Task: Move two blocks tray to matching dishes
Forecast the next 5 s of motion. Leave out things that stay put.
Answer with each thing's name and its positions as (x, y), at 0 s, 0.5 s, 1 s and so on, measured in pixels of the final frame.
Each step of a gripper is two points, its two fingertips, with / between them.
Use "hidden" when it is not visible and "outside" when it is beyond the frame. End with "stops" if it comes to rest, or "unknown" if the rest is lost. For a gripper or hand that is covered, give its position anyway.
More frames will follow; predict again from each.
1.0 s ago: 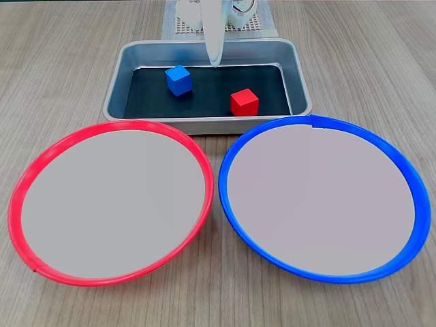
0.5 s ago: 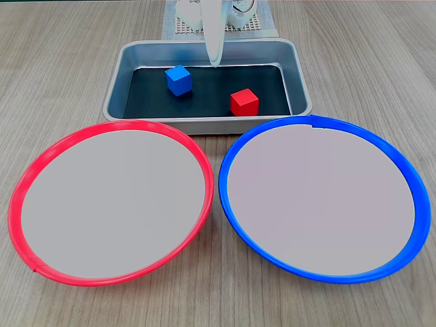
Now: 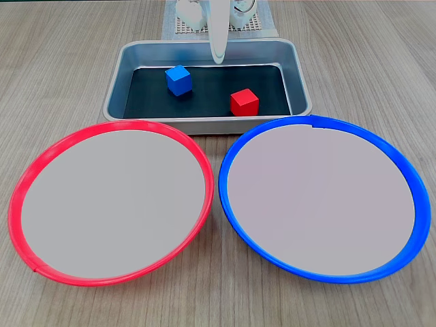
blue cube: (178, 80) (178, 80) (178, 80) (174, 79) (290, 148) (311, 214) (310, 227) stops
red cube: (245, 103) (245, 103) (245, 103) (245, 103) (245, 103) (245, 103) (245, 103) (243, 101) (239, 94) (226, 56) (137, 197)
white robot gripper: (219, 63)/(219, 59) outside (149, 62)/(174, 78) (166, 71)/(184, 87) (274, 140)/(309, 156) (287, 134)/(319, 138) (227, 77)/(255, 75) (217, 81)/(260, 72) (224, 92)/(253, 84) (208, 57)/(245, 56) (125, 195)/(186, 192)

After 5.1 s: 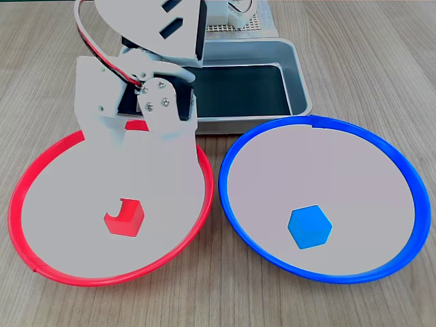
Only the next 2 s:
white robot gripper: (113, 215)/(177, 213) outside outside outside (219, 67)/(219, 63)

